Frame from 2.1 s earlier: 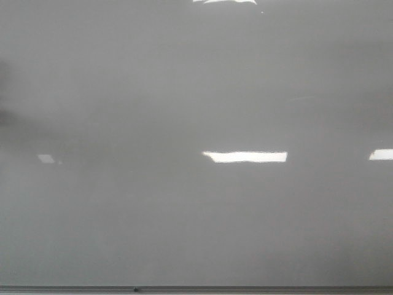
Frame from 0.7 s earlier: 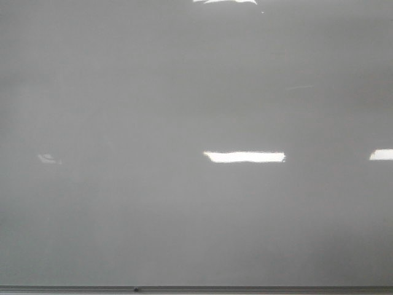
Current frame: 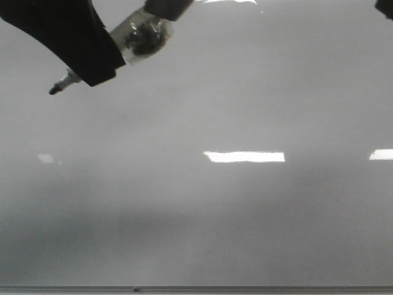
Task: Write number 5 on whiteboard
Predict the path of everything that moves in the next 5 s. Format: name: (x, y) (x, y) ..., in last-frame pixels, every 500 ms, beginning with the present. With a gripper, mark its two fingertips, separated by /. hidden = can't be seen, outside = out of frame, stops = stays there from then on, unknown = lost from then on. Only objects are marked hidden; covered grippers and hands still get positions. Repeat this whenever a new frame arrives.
white marker with black cap and taped magnet: (128, 38) (189, 44) (189, 44) (219, 27) (266, 1) (302, 5) (299, 29) (290, 8) (272, 19) (265, 44) (260, 71)
left gripper: (103, 80)/(115, 65) (158, 91)/(174, 74) (158, 90)/(175, 73) outside outside outside (1, 5)/(6, 0) (30, 39)/(39, 18) (8, 12)/(14, 4) (2, 5)/(8, 0) (2, 4)/(7, 0)
right gripper: (389, 16)/(377, 5) (273, 45)/(239, 18) (255, 30)/(227, 9) outside outside outside (344, 37)/(329, 12) (330, 11)/(320, 2) (304, 20)/(293, 5) (294, 51)/(284, 36) (289, 85)/(280, 70)

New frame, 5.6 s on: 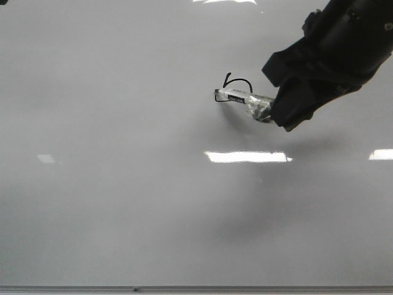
white marker with black cap and taped magnet: (255, 103) (260, 95) (265, 87) (289, 51) (296, 58) (278, 55) (278, 55) (278, 56) (237, 55) (161, 50) hidden
left gripper: (2, 4)/(7, 0) (2, 4)/(7, 0) (2, 4)/(7, 0) (3, 3)/(7, 0) (6, 7)/(12, 1) (97, 4)/(102, 0) (263, 66)/(292, 22) (246, 77)/(271, 44) (205, 69)/(228, 44) (134, 54)/(154, 38) outside
right gripper: (282, 124)/(274, 111) (287, 120)/(279, 104) (291, 115)/(284, 96) (313, 84)/(306, 66) (357, 92)/(352, 54) (345, 92)/(339, 50) (345, 92)/(339, 50) (346, 93)/(339, 51) (348, 95)/(339, 52) outside outside

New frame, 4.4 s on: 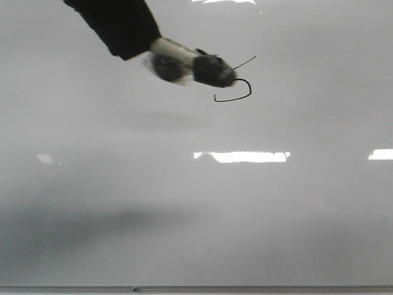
white marker with black cap and taped magnet: (161, 50) hidden hidden (2, 33) (4, 48) (4, 76) (4, 82) stops
left gripper: (134, 54)/(154, 38) outside outside outside (4, 73)/(1, 58) outside outside outside outside outside outside

